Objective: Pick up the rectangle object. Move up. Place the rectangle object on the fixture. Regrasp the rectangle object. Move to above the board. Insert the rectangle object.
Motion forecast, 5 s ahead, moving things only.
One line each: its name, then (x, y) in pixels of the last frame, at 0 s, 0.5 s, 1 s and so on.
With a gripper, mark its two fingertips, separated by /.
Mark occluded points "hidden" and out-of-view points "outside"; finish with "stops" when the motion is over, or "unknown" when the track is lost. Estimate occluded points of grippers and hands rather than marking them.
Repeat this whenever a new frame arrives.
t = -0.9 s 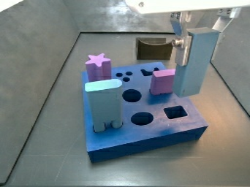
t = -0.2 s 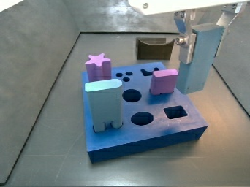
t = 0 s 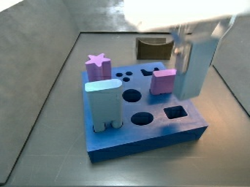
grey-blue rectangular block: (195, 67) (185, 84) (186, 88) (184, 86) (183, 88) (181, 93) (182, 91) (183, 92) (176, 98) (166, 105) (161, 107)
blue board with holes: (139, 110) (139, 110) (139, 110) (139, 110) (139, 110) (139, 110) (139, 110) (139, 110) (135, 110) (128, 110) (122, 110)
purple star peg: (99, 73) (99, 73) (99, 73) (99, 73) (99, 73) (99, 73) (99, 73) (99, 73) (95, 73) (87, 73) (80, 73)
light blue two-pronged peg: (105, 105) (105, 105) (105, 105) (105, 105) (105, 105) (105, 105) (105, 105) (105, 105) (100, 104) (91, 104) (84, 105)
purple rectangular peg: (163, 82) (163, 82) (163, 82) (163, 82) (163, 82) (163, 82) (163, 82) (163, 82) (159, 82) (157, 83) hidden
gripper: (204, 64)/(184, 69) (194, 78)/(176, 83) (195, 84)/(177, 89) (195, 80)/(177, 84) (191, 85)/(173, 89) (190, 90)/(172, 94) (191, 88)/(173, 93) (191, 88)/(174, 92) (183, 96)/(166, 100) (173, 106)/(156, 110) (168, 106)/(151, 111)

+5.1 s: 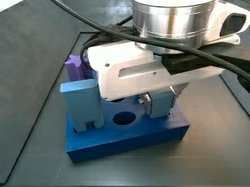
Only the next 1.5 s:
grey-blue rectangular block: (161, 107) (162, 109) (163, 111) (168, 116)
blue board with holes: (122, 110) (123, 112) (123, 113) (127, 115)
gripper: (168, 106)/(151, 111) (169, 108)/(152, 112) (171, 110)/(153, 114) (175, 118)/(157, 120)

